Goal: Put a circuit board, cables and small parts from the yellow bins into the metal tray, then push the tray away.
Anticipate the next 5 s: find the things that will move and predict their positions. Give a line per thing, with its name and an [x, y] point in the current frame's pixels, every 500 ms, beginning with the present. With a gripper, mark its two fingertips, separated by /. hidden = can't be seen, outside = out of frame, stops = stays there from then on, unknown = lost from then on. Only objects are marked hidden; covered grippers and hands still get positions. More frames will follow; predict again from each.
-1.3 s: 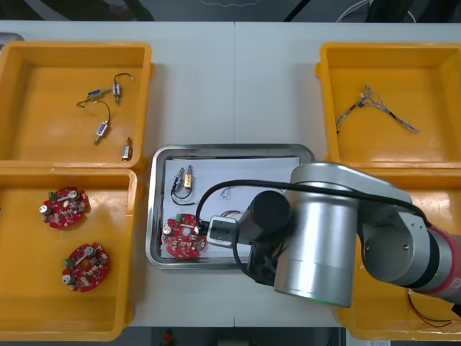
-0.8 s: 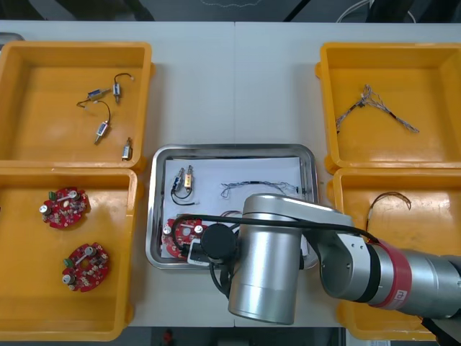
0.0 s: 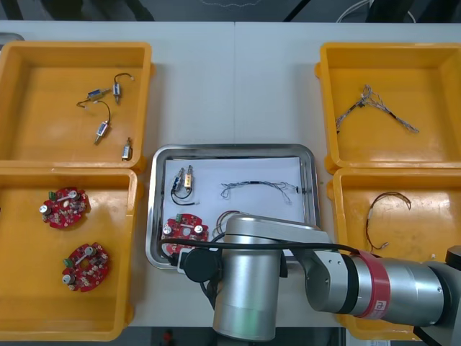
metal tray lined with white paper: [233, 206] [233, 206] [235, 195] [236, 181] [236, 169] [238, 152] [239, 135] [236, 121] [234, 108] [235, 97] [232, 88]
round red circuit board: [185, 236] [185, 235] [187, 224] [189, 210] [188, 197] [190, 179] [192, 161] [188, 147] [188, 135] [191, 121] [189, 113]
grey wire harness: [259, 189] [259, 188] [261, 178] [262, 165] [261, 153] [262, 137] [263, 122] [260, 110] [258, 97] [259, 86] [256, 79]
red and black cable: [252, 226] [252, 225] [254, 214] [256, 201] [255, 187] hidden hidden hidden hidden hidden hidden
small blue solenoid with wire: [178, 185] [178, 185] [179, 175] [181, 162] [180, 151] [182, 136] [184, 121] [182, 108] [181, 97] [184, 83] [182, 75]
small yellow solenoid with wire: [187, 181] [187, 180] [189, 170] [191, 158] [190, 147] [192, 132] [194, 116] [192, 105] [190, 93] [194, 80] [192, 71]
robot's right gripper: [235, 280]/[238, 255] [229, 273]/[232, 255] [231, 263]/[231, 255] [236, 243]/[236, 236] [234, 224]/[234, 218] [235, 203]/[235, 197] [238, 182]/[238, 176] [234, 167]/[234, 161] [232, 156]/[232, 151] [230, 142]/[230, 137] [227, 136]/[227, 131]

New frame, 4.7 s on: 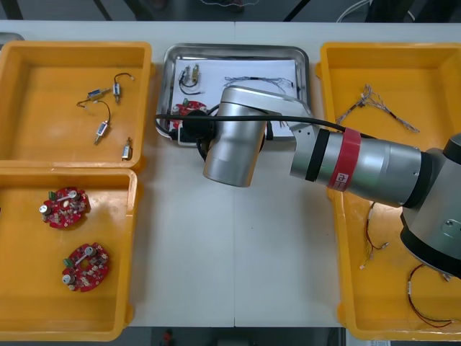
metal tray lined with white paper: [235, 92] [230, 86] [233, 79] [235, 73] stops
round red circuit board: [191, 116] [187, 110] [190, 104] [193, 97] stops
grey wire harness: [259, 82] [254, 76] [255, 69] [257, 63] stops
small blue solenoid with wire: [184, 79] [181, 72] [183, 66] [185, 60] stops
small yellow solenoid with wire: [194, 75] [190, 68] [192, 62] [194, 56] stops
robot's right gripper: [230, 140]/[230, 135] [226, 132]/[226, 128] [229, 124]/[229, 119] [232, 114]/[232, 109] [232, 118]/[232, 96] [228, 124]/[228, 100] [259, 161]/[262, 135] [297, 152]/[316, 130] [360, 160]/[386, 148] [435, 180]/outside [450, 191]/outside

